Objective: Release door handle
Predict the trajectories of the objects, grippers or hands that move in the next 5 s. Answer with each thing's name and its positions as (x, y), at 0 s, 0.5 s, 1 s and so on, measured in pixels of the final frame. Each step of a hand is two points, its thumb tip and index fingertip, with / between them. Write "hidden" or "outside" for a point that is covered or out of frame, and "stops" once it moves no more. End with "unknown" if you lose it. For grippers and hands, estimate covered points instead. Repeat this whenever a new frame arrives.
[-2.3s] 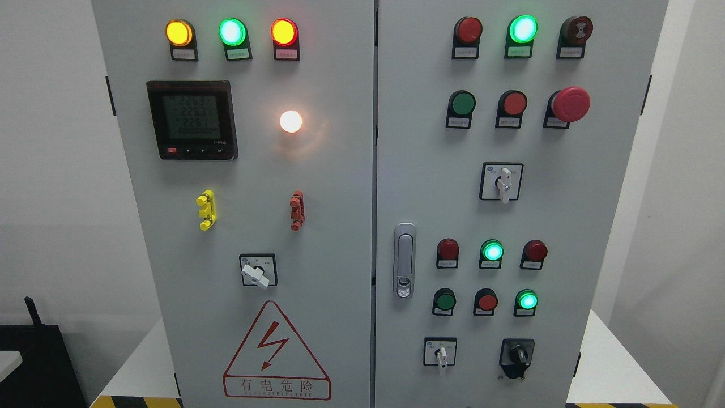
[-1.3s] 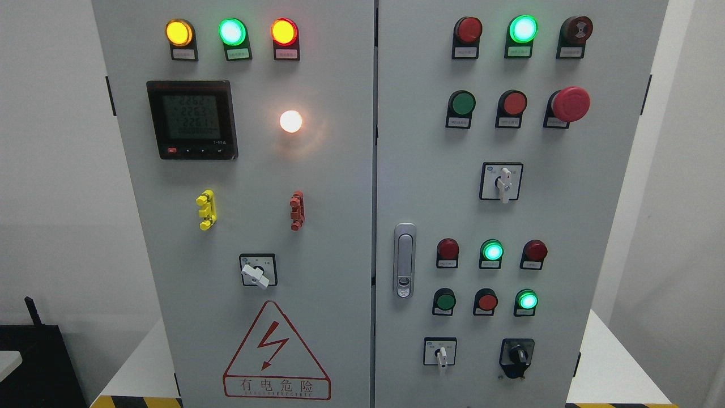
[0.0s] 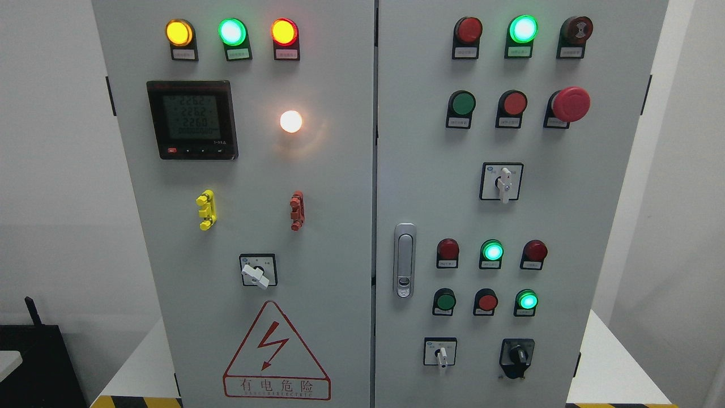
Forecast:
gray robot hand: outside outside outside (415, 407)/(438, 388) (401, 407)/(426, 372) (391, 407)/(416, 358) (383, 407)/(409, 344) (373, 394)/(397, 324) (369, 370)/(392, 304) (372, 358)/(396, 293) (374, 357)/(398, 293)

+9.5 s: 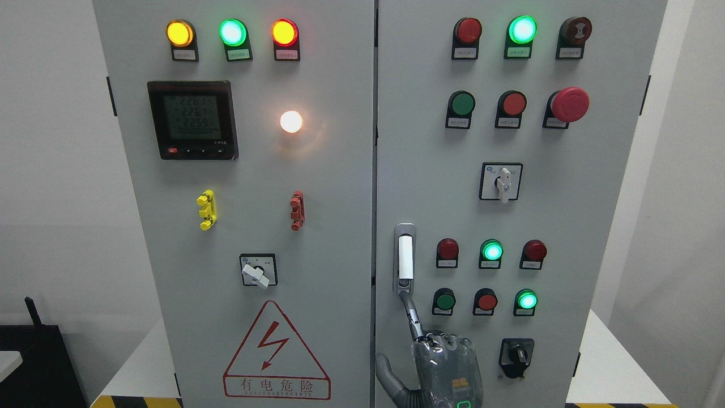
gray robot hand: (381, 355)/(403, 290) (381, 354)/(403, 290) (381, 359)/(402, 299) (381, 362)/(402, 311) (383, 358)/(408, 340) (384, 351)/(414, 362) (381, 327)/(419, 347) (375, 314)/(417, 333) (375, 301)/(418, 319) (379, 290)/(420, 309) (380, 285)/(419, 304)

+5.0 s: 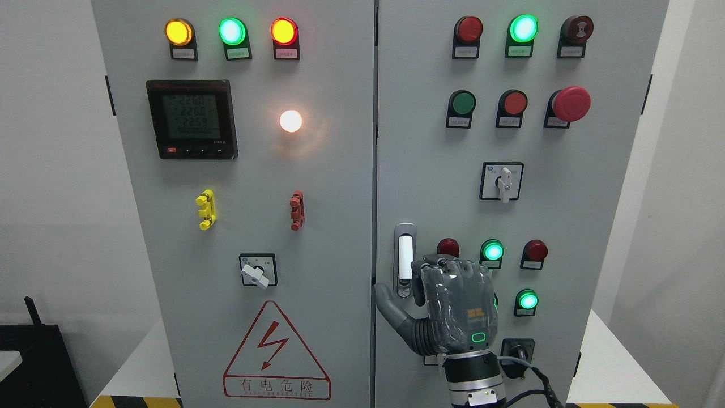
gray robot hand: (379, 284)/(419, 304) (384, 283)/(421, 304) (385, 282)/(422, 304) (386, 281)/(422, 303) (386, 280)/(420, 303) (387, 279)/(421, 303) (390, 278)/(423, 303) (394, 277)/(426, 303) (396, 275)/(428, 303) (400, 274)/(432, 303) (402, 273)/(434, 301)

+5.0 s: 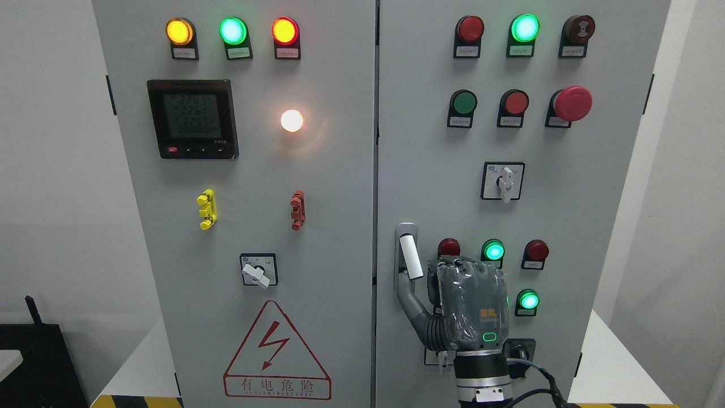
gray robot hand: (402, 273)/(434, 301) (403, 272)/(436, 301) (409, 273)/(441, 304) (411, 273)/(442, 305) (415, 272)/(444, 303) (418, 269)/(448, 298) (421, 268)/(450, 296) (423, 267)/(453, 295) (425, 265)/(454, 294) stops

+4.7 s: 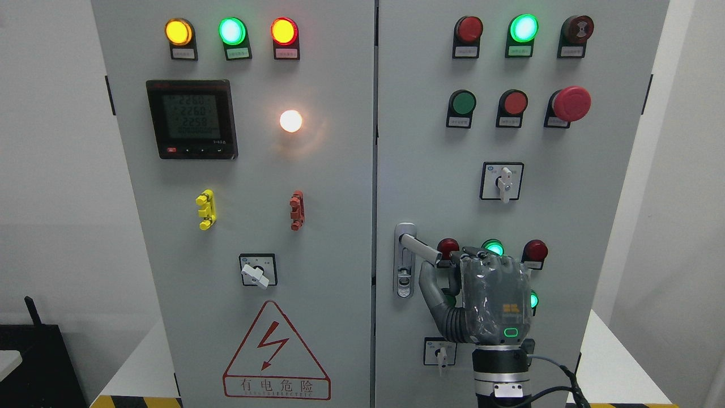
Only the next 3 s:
gray robot hand: (427, 262)/(455, 292) (428, 261)/(456, 291) (429, 260)/(457, 291) (428, 266)/(457, 296) (446, 304)/(468, 320) (471, 319)/(491, 297) (492, 309)/(526, 251)

